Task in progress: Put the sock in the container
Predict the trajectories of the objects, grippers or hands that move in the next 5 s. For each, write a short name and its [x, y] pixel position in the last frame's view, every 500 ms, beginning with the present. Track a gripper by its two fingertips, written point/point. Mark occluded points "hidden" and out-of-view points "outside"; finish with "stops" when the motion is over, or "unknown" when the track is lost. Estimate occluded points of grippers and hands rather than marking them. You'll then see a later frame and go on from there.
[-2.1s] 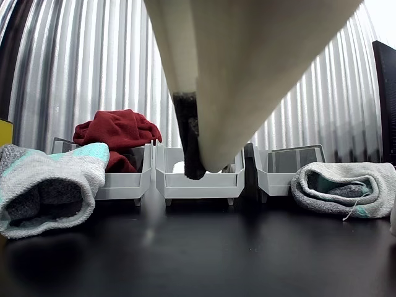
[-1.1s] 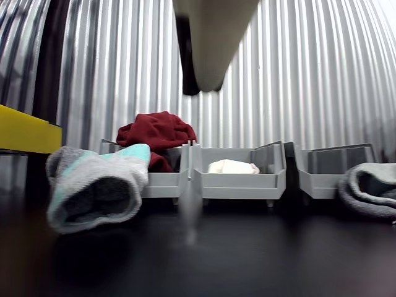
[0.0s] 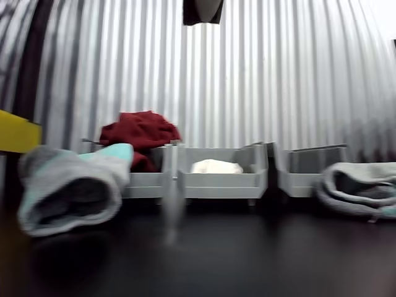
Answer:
rolled white sock: hidden hidden hidden [193, 196] [197, 196] [200, 196] [204, 183] [207, 161] [210, 140] [208, 115] [206, 90]
white robot gripper: [207, 23]/[191, 25] [208, 53]/[193, 54] [209, 82]/[195, 84] [209, 110]/[191, 108] [208, 133]/[178, 124] [206, 156]/[165, 140] [207, 160]/[168, 143] [209, 151]/[183, 138] [211, 142]/[198, 132] [208, 119]/[197, 111] [204, 96]/[196, 90]

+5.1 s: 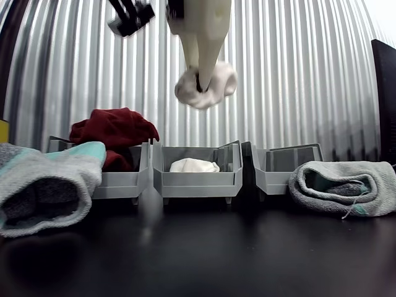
rolled white sock: [205, 85] [205, 131] [206, 149] [208, 150] [210, 150] [211, 151] [212, 151] [213, 151] stops
white robot gripper: [204, 92]/[196, 85] [203, 139]/[194, 131] outside outside outside outside outside outside [207, 17]/[191, 20] [206, 54]/[192, 58] [205, 76]/[192, 79]

